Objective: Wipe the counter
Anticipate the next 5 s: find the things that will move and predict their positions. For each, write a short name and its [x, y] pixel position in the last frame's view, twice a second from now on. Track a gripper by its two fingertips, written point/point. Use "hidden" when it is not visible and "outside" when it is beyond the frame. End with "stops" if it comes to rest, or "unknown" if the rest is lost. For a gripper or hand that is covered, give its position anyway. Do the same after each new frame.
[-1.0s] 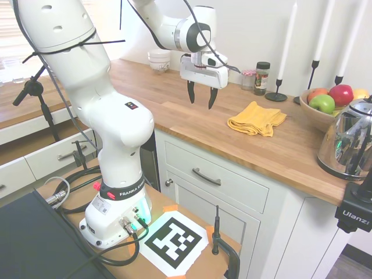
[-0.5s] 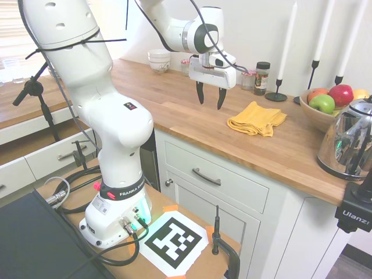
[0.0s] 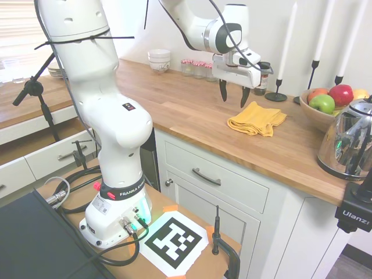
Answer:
yellow cloth: [257, 119] [257, 119] [257, 119] [257, 120] [258, 120] [260, 121] [261, 121] [251, 117] [224, 108] [197, 103] [186, 102]
gripper: [243, 105]/[227, 99] [264, 111]/[248, 105] [272, 118]/[256, 110] [271, 125]/[255, 117] [271, 126]/[257, 118] [268, 124]/[260, 119] [265, 122]/[263, 121] [258, 118]/[257, 117] [227, 107]/[225, 106] [200, 101]/[198, 101] [184, 99]/[183, 99]

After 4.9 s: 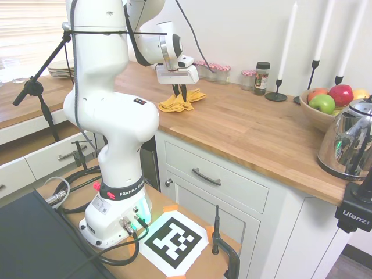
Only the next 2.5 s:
yellow cloth: [181, 101] [206, 107] [231, 112] [252, 118] [260, 121] [264, 124]
gripper: [185, 99]/[184, 99] [197, 101]/[195, 101] [227, 108]/[226, 107] [259, 119]/[257, 118] [268, 123]/[266, 123] [271, 124]/[266, 122]

